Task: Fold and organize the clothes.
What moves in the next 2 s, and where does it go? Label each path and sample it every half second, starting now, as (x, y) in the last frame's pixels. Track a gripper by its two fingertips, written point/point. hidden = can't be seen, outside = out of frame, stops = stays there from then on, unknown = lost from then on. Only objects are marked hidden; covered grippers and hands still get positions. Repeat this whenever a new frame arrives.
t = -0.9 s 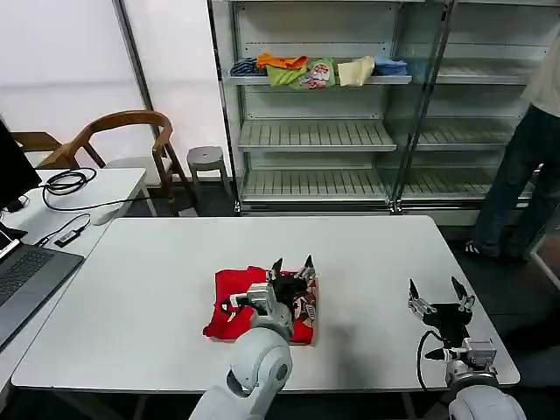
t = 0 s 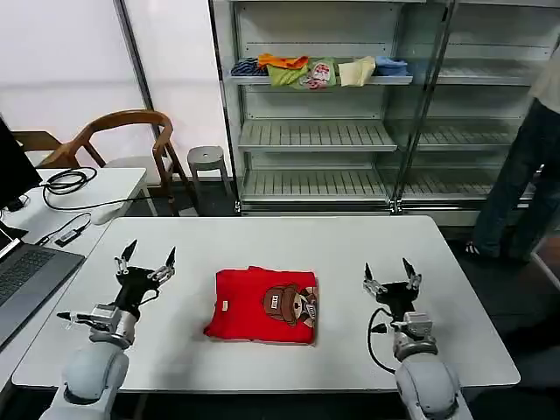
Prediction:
robot's left gripper: (142, 239)/(174, 244) (129, 245)/(162, 252) (136, 242)/(168, 251) (132, 241)/(164, 249) (136, 240)/(169, 249)
robot's right gripper: (370, 264)/(402, 260) (358, 261)/(388, 256) (369, 261)/(398, 256) (364, 257)/(394, 252) (363, 259)/(393, 252)

